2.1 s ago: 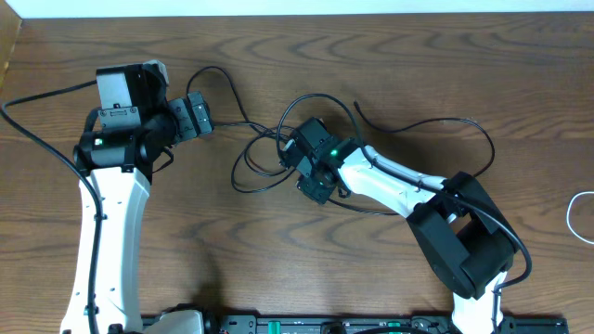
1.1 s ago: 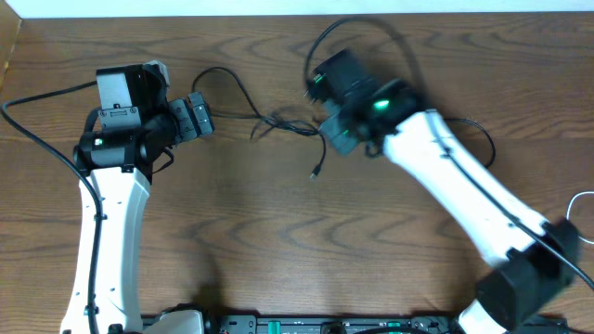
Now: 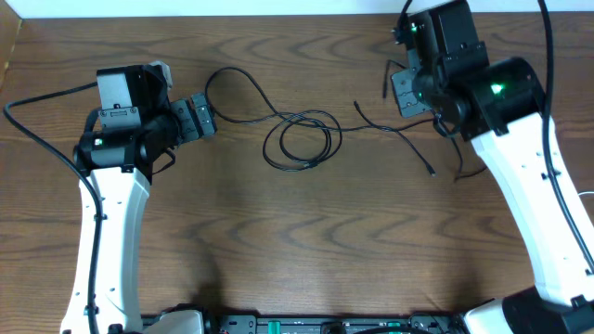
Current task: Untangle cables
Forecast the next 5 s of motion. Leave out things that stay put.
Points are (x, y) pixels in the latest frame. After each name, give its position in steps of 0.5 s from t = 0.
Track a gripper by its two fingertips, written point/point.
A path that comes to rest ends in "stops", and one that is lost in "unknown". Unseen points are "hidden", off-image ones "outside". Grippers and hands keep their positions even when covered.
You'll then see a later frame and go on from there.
short black cable: (436, 130) (436, 143) (434, 150) (433, 154) (432, 156) stops
robot's right gripper: (416, 81)/(416, 81) (409, 99)/(409, 99) (409, 106)/(409, 106) (409, 117)/(409, 117) (405, 134)/(406, 134) (400, 134)/(412, 136) (402, 136)/(412, 138) (402, 133)/(412, 136) (396, 124)/(407, 128) (399, 131)/(410, 136) (401, 132)/(406, 135)

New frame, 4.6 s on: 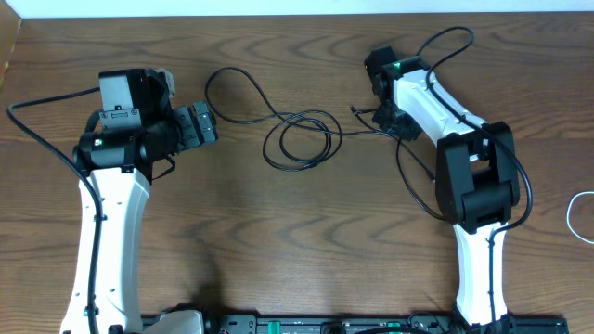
short black cable: (429, 156) (428, 156) (427, 156) (434, 144) (448, 144) (462, 148) (467, 155) (462, 163) (449, 165) stops
robot's right gripper: (399, 131)/(410, 136) (402, 132)/(406, 135) (404, 133)/(404, 133) (408, 105)/(408, 105) (473, 108)/(473, 108) (480, 138)/(481, 139) (478, 153)/(484, 154) (448, 136)/(457, 139) (406, 137)/(415, 140) (399, 133)/(411, 138) (408, 135)/(423, 141)

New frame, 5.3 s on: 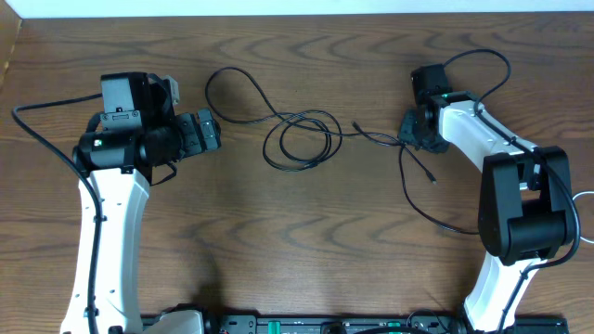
short black cable: (445, 165) (445, 165) (451, 165) (452, 162) (454, 159) (452, 158) (447, 156) (453, 148) (452, 152) (452, 156) (451, 160)
robot's right gripper: (410, 137)/(427, 143) (412, 137)/(428, 143) (421, 141)/(439, 147) (421, 141)/(436, 146) (422, 141)/(422, 141) (417, 145)/(417, 145) (425, 113)/(425, 113) (467, 109)/(467, 109) (431, 135)/(431, 135) (401, 147)/(401, 147) (406, 155)/(410, 156)

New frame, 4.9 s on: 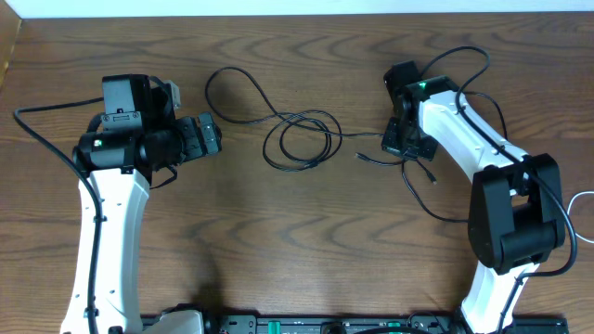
short black cable: (451, 160) (451, 160) (451, 159) (450, 158) (449, 156) (449, 156) (448, 156) (449, 156) (451, 158) (446, 155) (415, 136)
robot's right gripper: (406, 155)/(406, 155) (407, 163)/(411, 164) (403, 159)/(408, 161) (401, 161)/(402, 162) (401, 152)/(401, 152) (390, 140)/(408, 147) (392, 149)/(409, 157) (390, 153)/(406, 161) (399, 152)/(409, 158) (395, 151)/(395, 151) (389, 118)/(389, 118)

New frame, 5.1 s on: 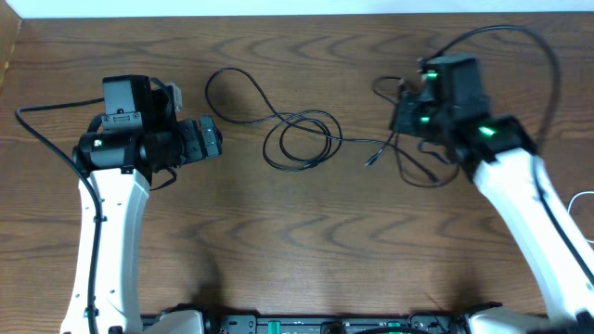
short black cable: (408, 133) (407, 122) (445, 126) (472, 145) (456, 154) (452, 163) (451, 168) (451, 169) (449, 168) (419, 157) (388, 139)
robot's right gripper: (399, 108)/(399, 108) (488, 92)/(488, 92) outside outside (460, 104)/(460, 104) (418, 136)/(418, 136) (422, 155)/(422, 155) (415, 155)/(425, 158) (405, 158)/(414, 162) (378, 153)/(378, 153) (347, 140)/(347, 140)

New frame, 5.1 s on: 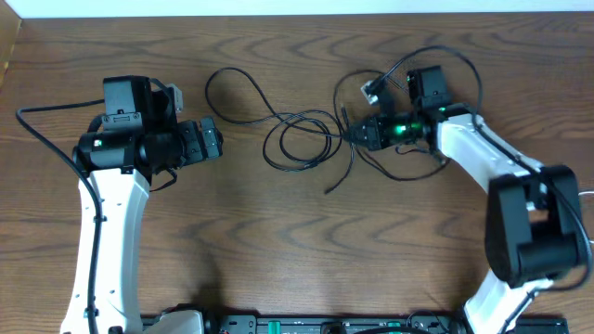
short black cable: (382, 135) (323, 95) (319, 98) (372, 105) (424, 112) (466, 117) (464, 117) (466, 118) (462, 122) (454, 127) (442, 132)
robot's right gripper: (344, 136)/(344, 136) (343, 94)/(343, 94) (400, 46)/(400, 46) (567, 28)/(567, 28) outside outside outside outside (553, 107)/(553, 107) (446, 116)/(446, 116) (408, 132)/(408, 132)

